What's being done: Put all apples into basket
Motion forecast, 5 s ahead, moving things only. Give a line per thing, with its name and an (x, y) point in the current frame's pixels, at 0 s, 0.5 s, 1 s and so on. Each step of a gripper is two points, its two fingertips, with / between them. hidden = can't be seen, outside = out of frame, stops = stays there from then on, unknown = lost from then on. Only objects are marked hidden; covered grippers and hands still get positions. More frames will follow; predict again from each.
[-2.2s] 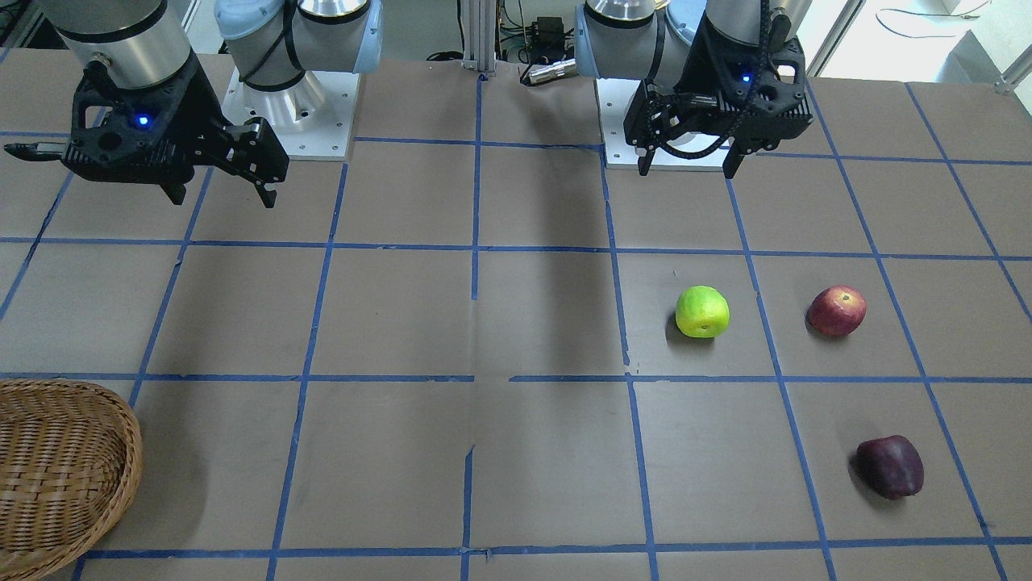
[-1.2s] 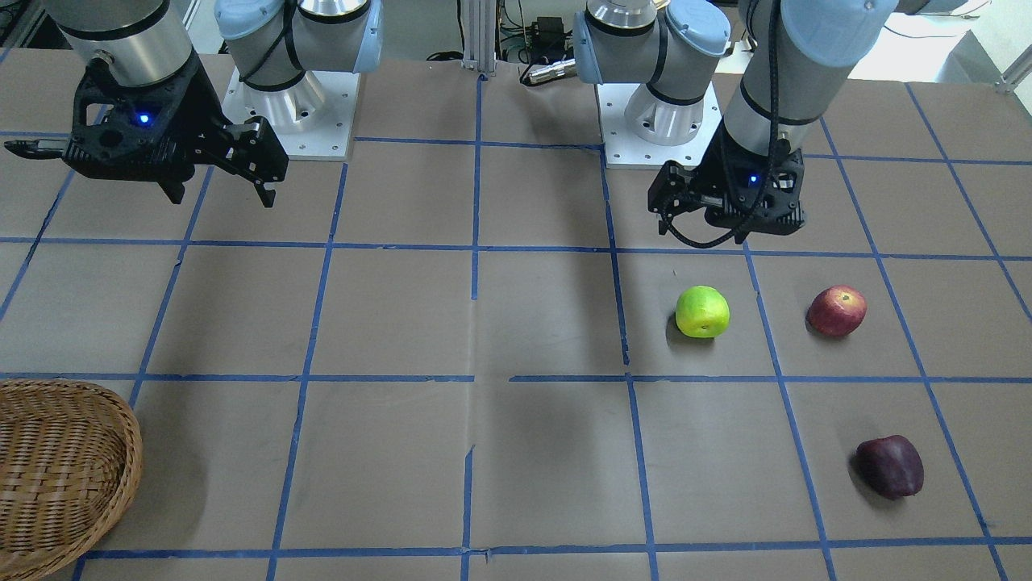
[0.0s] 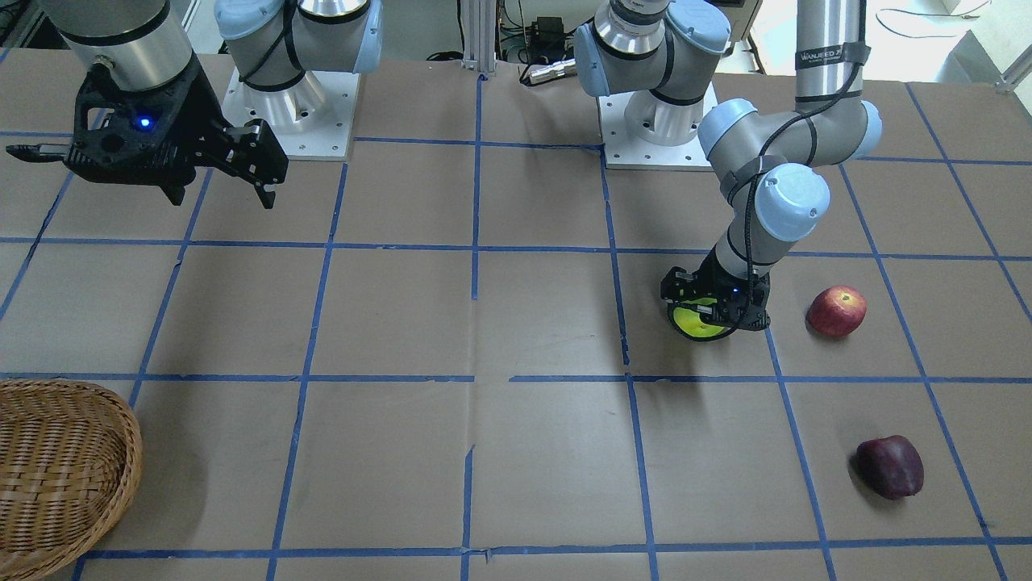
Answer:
green apple: (701, 311) (630, 323) (559, 335) (493, 346) (475, 354) (471, 355) (472, 354) (472, 354) (468, 356) (462, 358) (456, 361)
robot's left gripper: (719, 314)/(669, 306) (713, 326)/(668, 326) (614, 330)/(568, 340) (503, 331)/(462, 352) (498, 336)/(448, 360) (579, 315)/(520, 329) (744, 320)/(682, 320) (868, 320)/(807, 312) (881, 319)/(826, 306) (859, 317)/(809, 303) (850, 318)/(810, 309)
robot's right gripper: (269, 205)/(186, 201) (269, 206)/(186, 202) (268, 207)/(185, 203) (269, 220)/(188, 216) (278, 266)/(200, 263) (332, 294)/(259, 296) (414, 337)/(350, 327) (464, 362)/(411, 340) (484, 368)/(434, 346) (489, 367)/(441, 345) (473, 373)/(433, 354)

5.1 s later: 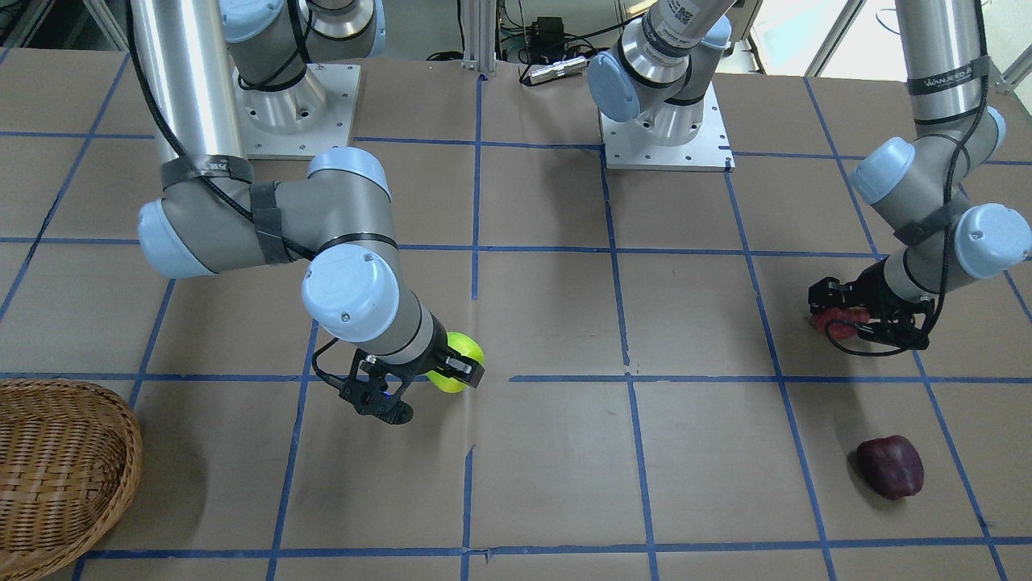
green apple: (455, 361) (281, 389) (107, 417) (2, 434) hidden hidden hidden hidden hidden hidden hidden
red apple: (840, 315) (727, 338) (615, 362) (532, 375) (494, 373) (482, 372) (484, 371) (484, 372) (485, 372) (483, 374) (392, 405)
dark purple apple: (888, 466) (888, 466) (888, 466) (888, 466) (888, 466) (888, 466) (888, 466) (888, 466) (888, 466) (888, 466) (852, 453)
robot's left gripper: (850, 319)/(810, 311) (812, 349)/(767, 344) (655, 361)/(610, 369) (521, 363)/(481, 382) (488, 347)/(445, 374) (528, 350)/(481, 384) (709, 376)/(654, 397) (860, 404)/(799, 409) (938, 453)/(877, 451) (939, 471)/(882, 464) (913, 470)/(860, 464)
robot's right gripper: (463, 376)/(423, 356) (292, 411)/(246, 389) (61, 435)/(0, 420) outside outside (14, 437)/outside (256, 398)/(178, 399) (433, 363)/(367, 354) (500, 360)/(441, 349) (511, 363)/(456, 350) (505, 366)/(463, 356)

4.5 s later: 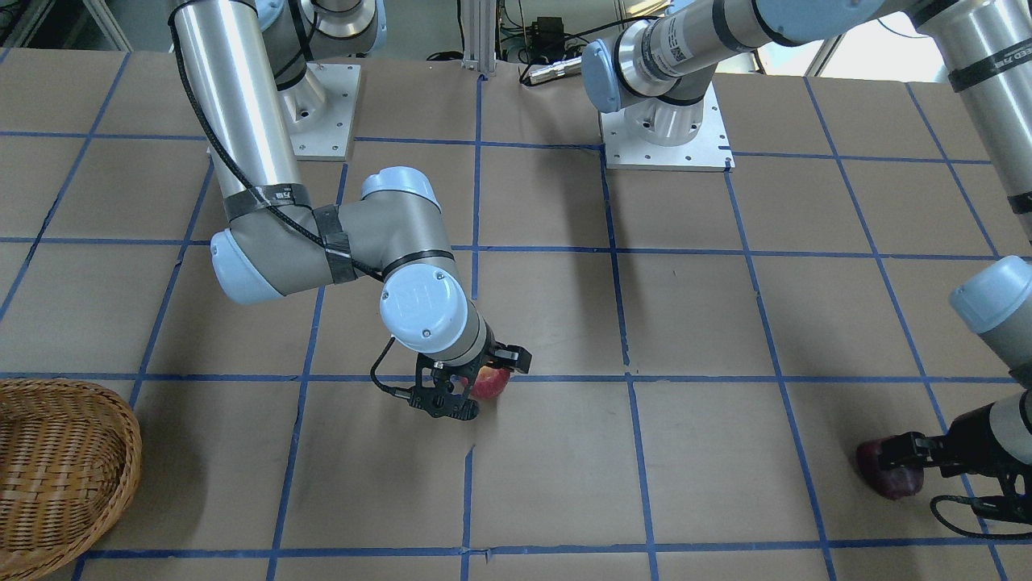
red apple: (485, 373) (395, 404) (304, 435) (214, 464) (137, 471) (61, 477) (0, 482) stops
dark purple apple: (888, 466) (853, 453) (818, 440) (776, 425) (669, 405) (563, 384) (479, 368) stops
robot's left gripper: (940, 471)/(883, 464) (913, 470)/(860, 464) (895, 459)/(849, 455) (784, 419)/(741, 423) (619, 383)/(574, 397) (503, 360)/(461, 378) (511, 332)/(457, 355) (575, 259)/(509, 272) (656, 191)/(583, 186) (700, 199)/(625, 194) (706, 196)/(630, 191)
robot's right gripper: (511, 363)/(456, 350) (506, 366)/(462, 355) (450, 399)/(404, 385) (242, 449)/(186, 438) (95, 475)/(30, 472) (6, 486)/outside (2, 476)/outside outside (60, 369)/outside (283, 353)/(204, 364) (479, 333)/(411, 352)

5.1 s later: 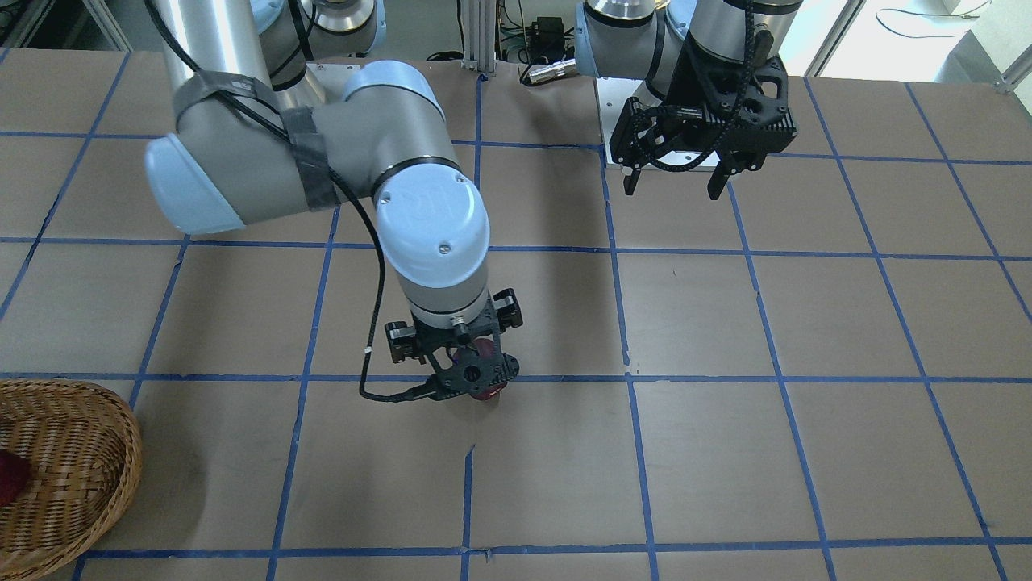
dark purple apple: (479, 368) (479, 368) (479, 368) (476, 370) (452, 390) (329, 424) (154, 465) (37, 496) (33, 508) (29, 520) (27, 523)
robot's right gripper: (491, 336)/(424, 355) (520, 354)/(460, 371) (514, 351)/(456, 367) (509, 351)/(454, 365) (490, 363)/(445, 370) (349, 425)/(296, 422) (135, 461)/(74, 457) (80, 474)/(9, 470) (59, 440)/outside (129, 326)/(47, 327) (228, 230)/(152, 223)

